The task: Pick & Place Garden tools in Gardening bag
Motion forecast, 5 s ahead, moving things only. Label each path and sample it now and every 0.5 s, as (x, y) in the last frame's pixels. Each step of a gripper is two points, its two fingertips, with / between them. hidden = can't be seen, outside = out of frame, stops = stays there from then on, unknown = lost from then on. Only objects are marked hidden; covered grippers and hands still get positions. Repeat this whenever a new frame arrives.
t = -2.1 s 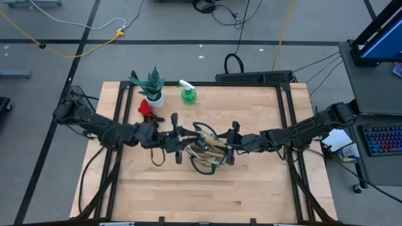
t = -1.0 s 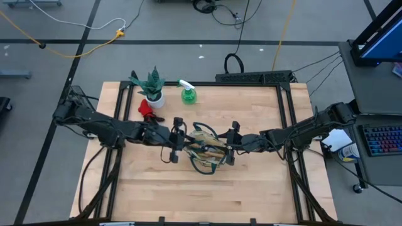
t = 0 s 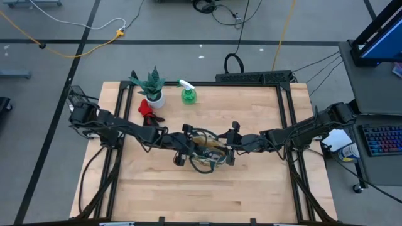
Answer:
robot's left gripper: (198, 146)/(197, 148) (194, 144)/(194, 146) (194, 147)/(193, 150) (195, 145)/(194, 151) (199, 146)/(197, 152) (198, 143)/(196, 149) (189, 130)/(190, 137) (177, 122)/(179, 128) (172, 120)/(174, 125) (171, 120)/(173, 125) (177, 111)/(179, 117)
robot's right gripper: (214, 145)/(216, 137) (214, 149)/(215, 141) (214, 151)/(215, 142) (214, 151)/(215, 142) (214, 151)/(215, 142) (216, 150)/(217, 142) (215, 149)/(216, 140) (213, 134)/(214, 126) (204, 119)/(207, 110) (204, 104)/(206, 97) (204, 105)/(207, 98)

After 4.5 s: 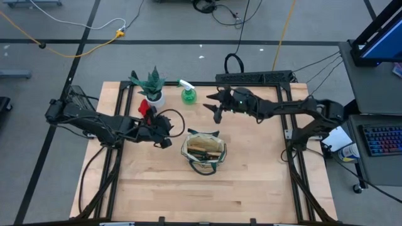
green spray bottle: (188, 93) (188, 93) (188, 93) (188, 93) (188, 93) (190, 92) (192, 95) (195, 102) (197, 113) (203, 124) (209, 124)
robot's left gripper: (171, 120)/(173, 125) (177, 111)/(179, 117) (188, 96)/(188, 102) (189, 80)/(189, 86) (184, 80)/(184, 85) (184, 87)/(184, 89) (186, 89)/(186, 91) (188, 97)/(187, 100) (190, 109)/(189, 112) (195, 120)/(194, 122) (199, 119)/(198, 121)
robot's right gripper: (204, 104)/(206, 97) (204, 105)/(207, 98) (202, 111)/(205, 103) (202, 114)/(204, 107) (202, 114)/(204, 107) (202, 114)/(204, 107) (202, 114)/(204, 107) (202, 114)/(204, 107) (205, 129)/(206, 120) (204, 126)/(205, 116) (202, 125)/(203, 116)

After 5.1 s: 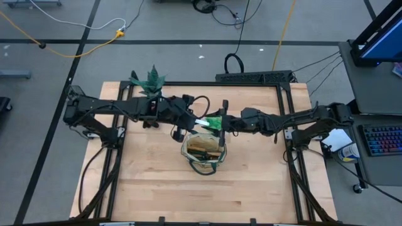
green spray bottle: (210, 124) (210, 121) (210, 121) (210, 121) (210, 123) (215, 121) (213, 127) (207, 142) (209, 148) (216, 146) (213, 144)
robot's left gripper: (200, 119)/(199, 121) (200, 117)/(199, 120) (200, 117)/(199, 120) (200, 116)/(199, 120) (200, 111)/(198, 120) (191, 100)/(192, 110) (179, 97)/(181, 106) (175, 97)/(178, 106) (175, 100)/(178, 109) (176, 100)/(179, 109) (178, 98)/(181, 108)
robot's right gripper: (202, 126)/(203, 116) (202, 123)/(203, 117) (202, 121)/(202, 119) (202, 122)/(203, 120) (203, 123)/(203, 121) (208, 115)/(208, 113) (210, 119)/(210, 116) (202, 137)/(202, 135) (207, 143)/(207, 141) (219, 139)/(219, 137) (213, 138)/(213, 136)

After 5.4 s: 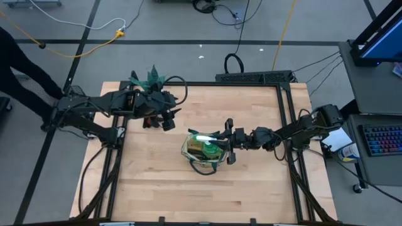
robot's left gripper: (178, 99)/(181, 108) (178, 99)/(181, 108) (178, 99)/(181, 108) (178, 99)/(181, 108) (178, 99)/(181, 108) (172, 102)/(175, 111) (161, 111)/(164, 118) (147, 115)/(154, 120) (142, 119)/(150, 120) stops
robot's right gripper: (209, 140)/(209, 138) (217, 139)/(217, 137) (214, 140)/(214, 138) (215, 136)/(215, 134) (218, 140)/(219, 137) (218, 144)/(221, 137) (218, 147)/(222, 138) (219, 155)/(222, 146) stops

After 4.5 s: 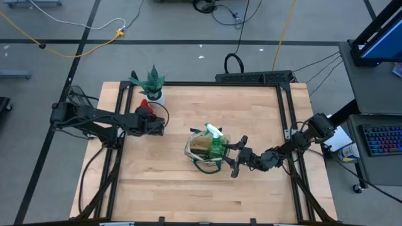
red and black gardening glove: (150, 114) (150, 114) (150, 114) (163, 118) (176, 117) (182, 117) (185, 119) (188, 123) (192, 138) (197, 152) (195, 153)
robot's left gripper: (143, 119)/(151, 119) (142, 119)/(149, 120) (152, 119)/(153, 119) (162, 125)/(162, 125) (175, 123)/(175, 123) (180, 122)/(180, 122) (180, 121)/(180, 121) (182, 127)/(182, 127) (187, 134)/(188, 134) (191, 156)/(191, 156) (190, 157)/(190, 158)

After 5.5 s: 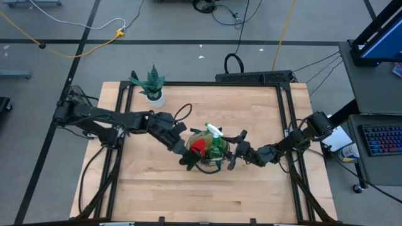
red and black gardening glove: (194, 154) (199, 147) (199, 143) (200, 143) (201, 143) (201, 144) (202, 147) (203, 149) stops
robot's left gripper: (191, 155)/(191, 156) (196, 146)/(197, 146) (198, 140)/(198, 140) (197, 140)/(199, 140) (200, 140)/(201, 140) (198, 145)/(198, 146) (197, 143)/(197, 145) (195, 136)/(194, 139) (198, 139)/(197, 143) (200, 142)/(198, 146) (207, 150)/(205, 153)
robot's right gripper: (217, 146)/(221, 138) (217, 146)/(221, 138) (215, 150)/(218, 141) (200, 151)/(202, 143) (200, 141)/(202, 136) (202, 148)/(202, 147) (204, 148)/(204, 148) (204, 150)/(205, 147) (206, 149)/(208, 143) (209, 152)/(211, 146) (212, 154)/(214, 147)

